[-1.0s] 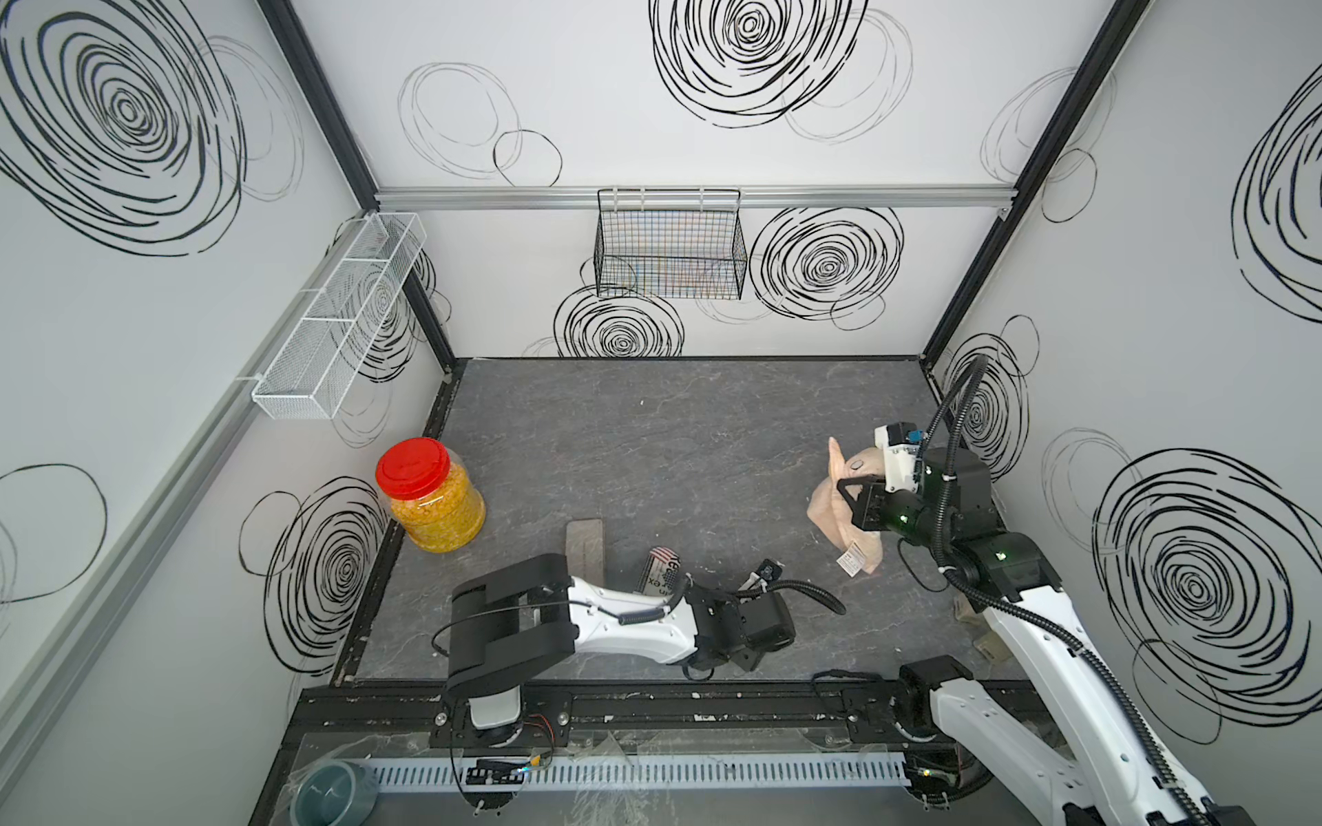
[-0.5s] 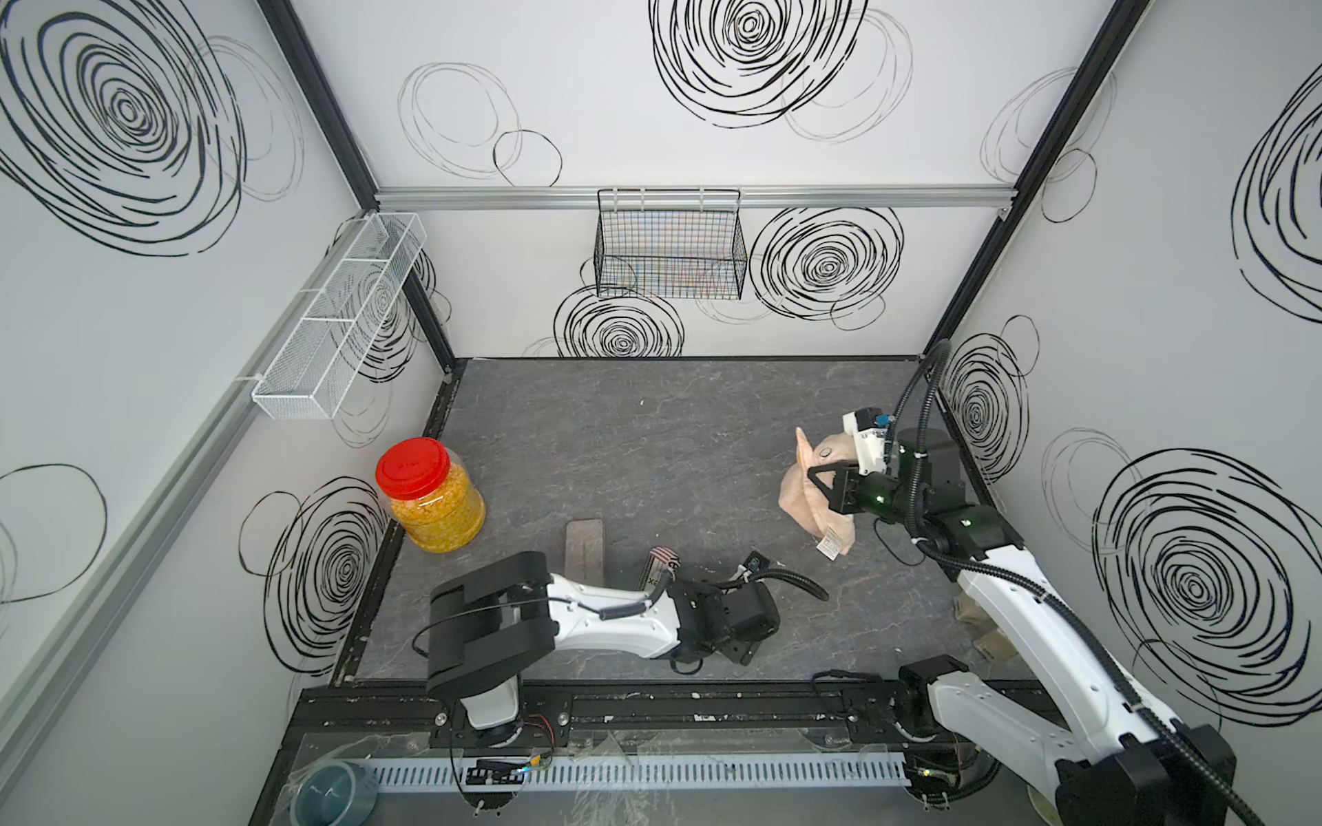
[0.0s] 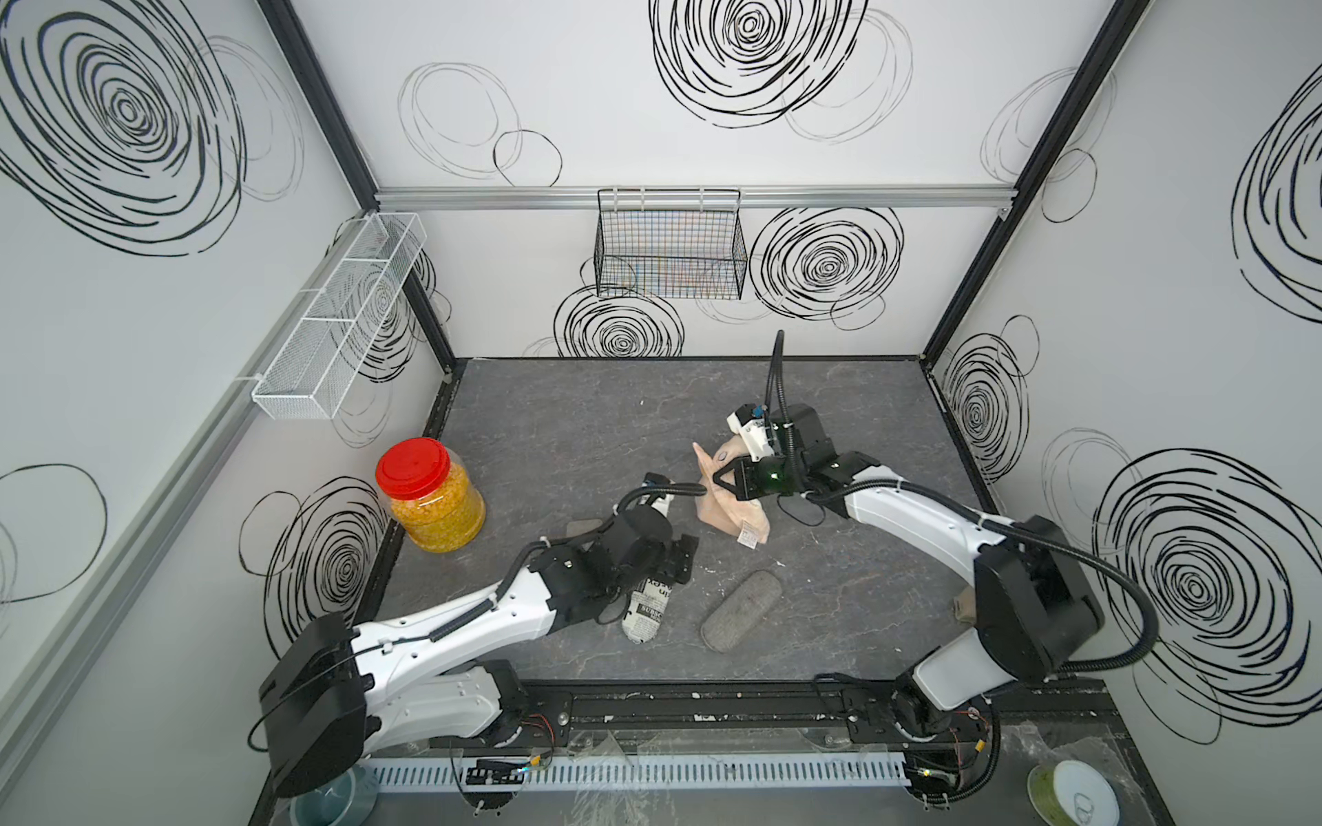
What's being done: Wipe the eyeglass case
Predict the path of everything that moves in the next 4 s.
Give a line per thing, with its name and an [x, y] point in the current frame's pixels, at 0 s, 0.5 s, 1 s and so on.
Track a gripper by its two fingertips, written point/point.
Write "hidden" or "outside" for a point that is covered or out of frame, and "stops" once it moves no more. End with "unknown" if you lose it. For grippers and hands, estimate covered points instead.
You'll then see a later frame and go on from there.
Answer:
robot's left gripper: [654, 529]/[697, 542] [597, 498]/[645, 495] [576, 488]/[623, 481] [580, 488]/[626, 482] [581, 489]/[627, 483] [573, 485]/[621, 481] [510, 475]/[563, 462] [494, 496]/[547, 486] [501, 481]/[552, 475]
robot's right gripper: [715, 478]/[719, 478] [691, 497]/[718, 492] [708, 488]/[751, 478] [710, 494]/[757, 473] [711, 471]/[759, 445] [738, 464]/[790, 445] [823, 467]/[876, 470] [870, 471]/[924, 484] [861, 470]/[913, 480]

